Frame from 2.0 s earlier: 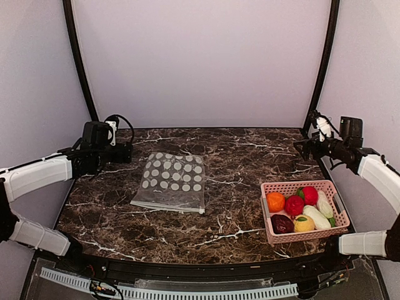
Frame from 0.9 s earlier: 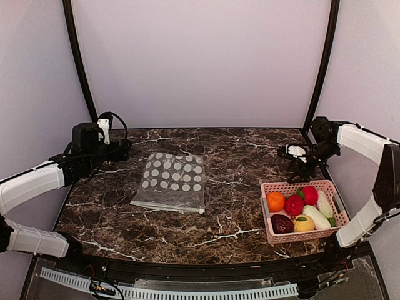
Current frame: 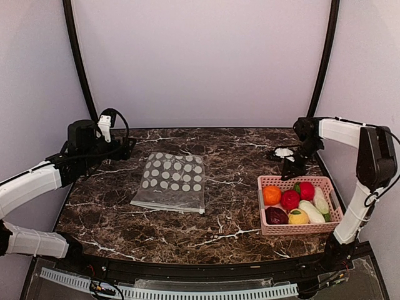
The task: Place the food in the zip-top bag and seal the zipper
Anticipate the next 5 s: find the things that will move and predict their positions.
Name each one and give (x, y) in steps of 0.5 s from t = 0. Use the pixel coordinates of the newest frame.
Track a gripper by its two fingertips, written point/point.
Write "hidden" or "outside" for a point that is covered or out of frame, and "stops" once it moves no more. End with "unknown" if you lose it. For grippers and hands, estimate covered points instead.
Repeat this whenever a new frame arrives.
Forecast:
pink plastic basket: (299, 204) (270, 182) (275, 180) (271, 182) stops
clear polka-dot zip-top bag: (171, 182) (171, 182) (171, 182) (171, 182) (171, 182) (171, 182) (171, 182) (179, 173) (186, 162) (163, 149) (170, 155)
yellow peach: (298, 218) (259, 191) (258, 180) (252, 181) stops
red pomegranate: (289, 200) (266, 176) (274, 173) (270, 175) stops
red apple: (305, 191) (288, 178) (291, 185) (286, 188) stops
orange: (271, 195) (257, 165) (275, 163) (271, 165) stops
dark purple fruit: (276, 217) (242, 178) (253, 164) (249, 165) stops
white radish with green leaves: (309, 209) (277, 191) (272, 190) (266, 191) stops
pale green-white vegetable: (321, 203) (295, 196) (285, 200) (279, 202) stops
robot's left gripper: (114, 137)/(135, 140) (115, 137)/(136, 141) (133, 140)/(153, 152) (151, 160)/(164, 185) (161, 182)/(163, 204) (164, 194)/(164, 210) (166, 196)/(166, 209) (169, 198)/(169, 198) (175, 159)/(176, 160) (141, 135)/(142, 136) (165, 159)/(165, 159)
robot's right gripper: (283, 179)/(283, 177) (275, 155)/(275, 155) (291, 160)/(292, 160) (282, 160)/(287, 162) (283, 159)/(289, 160) (285, 155)/(291, 154) (285, 155)/(290, 154) (284, 155)/(290, 154) (287, 147)/(292, 144) (270, 138)/(275, 131) (270, 160)/(273, 154)

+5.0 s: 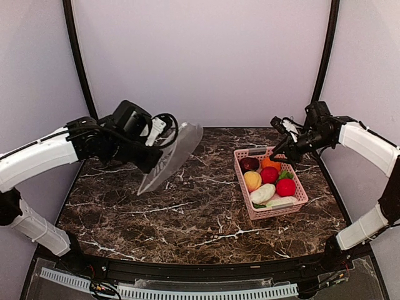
clear polka-dot zip-top bag: (171, 155) (155, 144) (145, 151) (174, 165) (184, 154) (185, 150) (202, 142) (195, 149) (188, 153) (183, 160) (174, 170)
yellow peach: (252, 181) (252, 181) (252, 181) (252, 181) (251, 178) (238, 142) (208, 126) (189, 135) (190, 143) (195, 148) (194, 153)
robot's left gripper: (158, 155)/(159, 155) (151, 137)/(151, 137) (117, 142)/(118, 142) (184, 166)/(184, 166) (181, 162)/(182, 162) (186, 151)/(186, 151) (194, 134)/(195, 134) (191, 144)/(192, 144) (185, 146)/(185, 146) stops
robot's right gripper: (270, 158)/(273, 152) (263, 176)/(266, 169) (254, 183)/(260, 173) (250, 181)/(257, 172) (250, 183)/(257, 175) (241, 147)/(243, 137) (212, 130)/(210, 120) (195, 138)/(193, 129) (193, 147)/(194, 138) (198, 152)/(204, 141) (190, 161)/(197, 146)

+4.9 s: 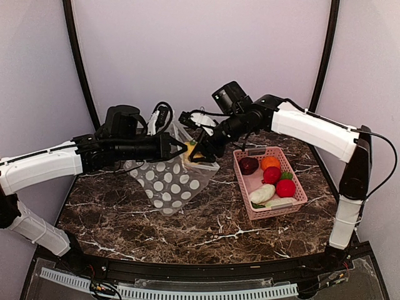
clear polka-dot zip-top bag: (173, 172) (183, 159) (182, 163) (180, 143) (180, 116) (174, 132) (162, 146) (178, 147) (189, 158) (183, 150) (184, 152)
yellow peach: (194, 152) (194, 156) (184, 186) (184, 168) (187, 135) (167, 162) (163, 166) (171, 165) (184, 168) (182, 171) (182, 173)
robot's left gripper: (186, 148)/(186, 148) (184, 148)/(185, 148) (183, 152)/(183, 152) (166, 146)/(166, 146) (154, 116)/(155, 117) (150, 117)/(150, 117) (150, 138)/(150, 138) (167, 137)/(167, 137) (181, 153)/(181, 153) (173, 142)/(173, 142) (172, 143)/(173, 143)
robot's right gripper: (191, 159)/(197, 146) (193, 156)/(200, 138) (197, 144)/(205, 133) (209, 113)/(210, 113) (200, 112)/(200, 112) (195, 122)/(195, 122) (189, 140)/(197, 133) (240, 141)/(248, 126) (264, 167)/(270, 155) (265, 175)/(272, 165) (270, 178)/(279, 167)

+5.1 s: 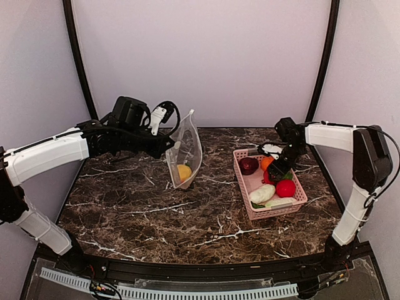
clear polka-dot zip-top bag: (184, 152) (185, 152) (188, 153) (193, 150) (201, 149) (205, 153) (200, 158) (198, 163) (195, 164) (191, 158) (192, 162)
yellow peach: (182, 173) (182, 173) (183, 175) (187, 176) (195, 177) (198, 180) (189, 185) (187, 189) (185, 192) (183, 187) (185, 183)
red pomegranate: (272, 175) (270, 175) (266, 164) (255, 128) (235, 111) (213, 125) (211, 135) (208, 148) (197, 180) (191, 181) (190, 184)
robot's left gripper: (173, 143)/(173, 143) (173, 144)/(174, 144) (175, 147)/(175, 147) (181, 145)/(181, 145) (195, 138)/(195, 138) (198, 141)/(199, 141) (197, 144)/(197, 144) (195, 148)/(196, 148) (192, 151)/(193, 151) (184, 149)/(185, 149) (183, 147)/(184, 147)
robot's right gripper: (270, 179)/(279, 169) (264, 183)/(276, 173) (267, 172)/(276, 163) (262, 120)/(270, 112) (230, 120)/(230, 113) (211, 133)/(211, 129) (210, 144)/(216, 136) (205, 159)/(213, 143) (203, 160)/(210, 139) (247, 154)/(252, 134) (266, 167)/(273, 152)

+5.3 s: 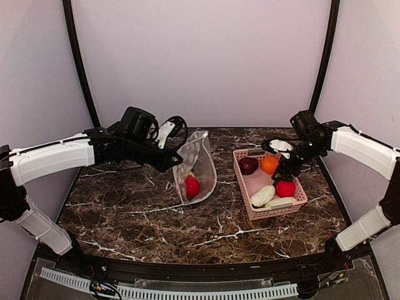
clear polka-dot zip-top bag: (195, 167) (195, 167) (194, 167) (194, 166) (193, 164) (189, 158) (187, 158) (184, 161) (181, 160) stops
yellow peach: (188, 179) (188, 179) (188, 179) (187, 178) (187, 178) (186, 176) (184, 176) (176, 179) (168, 182) stops
red pomegranate: (191, 186) (191, 186) (191, 186) (190, 185) (190, 184) (189, 181) (187, 179) (182, 180) (176, 181) stops
red apple: (286, 188) (286, 188) (286, 188) (283, 184) (269, 170) (222, 146) (191, 149) (188, 161) (187, 167) (184, 170) (185, 169)
robot's left gripper: (181, 160)/(182, 161) (183, 160)/(183, 160) (182, 159)/(183, 160) (182, 159)/(182, 159) (179, 157)/(180, 157) (177, 153)/(178, 154) (174, 149)/(175, 149) (173, 146)/(173, 146) (173, 146)/(173, 147) (171, 147)/(171, 147) (174, 152)/(174, 152)
robot's right gripper: (273, 178)/(280, 163) (285, 193)/(289, 176) (286, 196)/(289, 178) (285, 194)/(288, 178) (275, 180)/(277, 165) (227, 143)/(226, 128) (192, 164)/(187, 149) (191, 160)/(192, 144) (187, 166)/(189, 142) (199, 204)/(191, 183) (198, 193)/(192, 177)

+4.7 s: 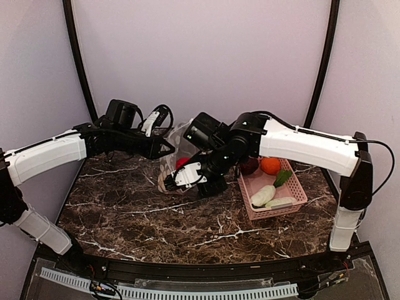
clear polka-dot zip-top bag: (179, 159) (178, 162) (177, 164) (177, 165) (178, 175) (179, 165) (180, 162) (180, 163) (180, 164) stops
yellow peach: (168, 182) (167, 181) (169, 196) (169, 196) (167, 200) (165, 184) stops
red pomegranate: (176, 180) (176, 180) (175, 187) (178, 185) (180, 188) (180, 173) (181, 171) (181, 173) stops
red apple: (184, 167) (185, 170) (181, 177) (185, 174) (187, 179) (183, 159) (182, 155) (183, 158) (185, 159) stops
dark purple fruit: (249, 165) (249, 165) (249, 165) (249, 165) (249, 165) (249, 165) (249, 165) (249, 165) (248, 167) (249, 172) (250, 176)
robot's left gripper: (173, 150)/(174, 150) (174, 151)/(174, 151) (170, 138)/(171, 138) (174, 136)/(174, 137) (171, 151)/(172, 151) (167, 142)/(168, 142) (171, 143)/(171, 143) (172, 143)/(172, 143) (172, 144)/(173, 144) stops
robot's right gripper: (198, 199)/(192, 180) (200, 199)/(194, 186) (175, 156)/(175, 155) (181, 166)/(181, 166) (185, 174)/(180, 157) (227, 131)/(228, 115) (256, 151)/(262, 142) (253, 167)/(261, 157) (248, 167)/(255, 157) (253, 176)/(260, 167) (245, 171)/(253, 164)

